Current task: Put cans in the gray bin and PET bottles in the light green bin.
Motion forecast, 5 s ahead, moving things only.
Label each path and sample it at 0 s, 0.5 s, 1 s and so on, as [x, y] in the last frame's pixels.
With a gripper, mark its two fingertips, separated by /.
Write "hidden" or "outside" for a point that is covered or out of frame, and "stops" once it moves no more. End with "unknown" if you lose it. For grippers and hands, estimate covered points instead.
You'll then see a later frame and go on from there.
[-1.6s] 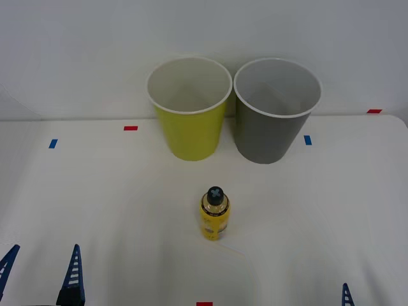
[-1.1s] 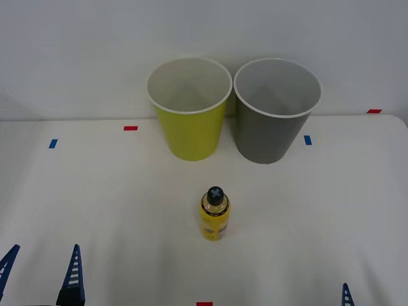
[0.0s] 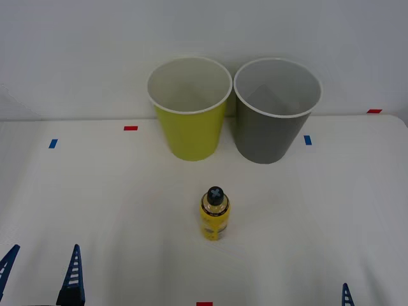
robot's left gripper: [75, 248]/[20, 248] [75, 248]/[20, 248] [76, 249]/[22, 249] [96, 269]/[46, 255] [141, 261]/[100, 232] [178, 259]/[145, 223] [197, 250]/[165, 215] [215, 238]/[182, 205] [229, 229]/[196, 197] [237, 220]/[205, 188] [246, 217]/[213, 186]

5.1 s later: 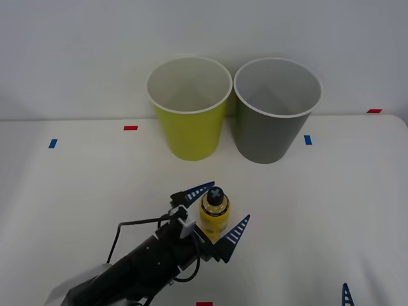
yellow-labeled PET bottle with black cap: [215, 215] [214, 216] [212, 216] [185, 200] [136, 178] [101, 146] [98, 99] [127, 47] [158, 18] [180, 9] [186, 10]
robot's left gripper: [246, 217]/[214, 186] [239, 208]/[222, 192] [234, 204]/[225, 194] [205, 189]/[195, 180] [158, 166]/[147, 157] [124, 140]/[111, 133] [117, 81]/[103, 75] [151, 36]/[138, 29] [182, 2]/outside outside outside

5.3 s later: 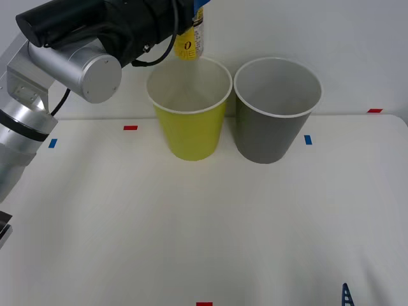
yellow-labeled PET bottle with black cap: [187, 12] [194, 84] [191, 107] [185, 105] stops
robot's left gripper: outside outside outside [185, 17]/[143, 7] [139, 99]/[99, 91] [118, 130]/[79, 130] [111, 151]/[68, 147] [108, 190]/[66, 184] [105, 222]/[61, 212] [82, 265]/[32, 255] [70, 279]/[14, 272]

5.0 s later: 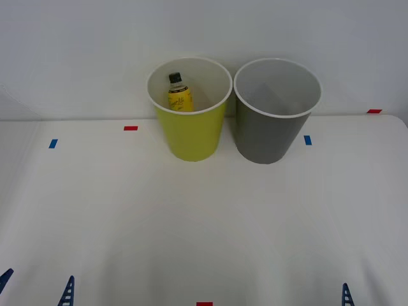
robot's left gripper: [70, 279]/[14, 272] [78, 285]/[22, 277] stops

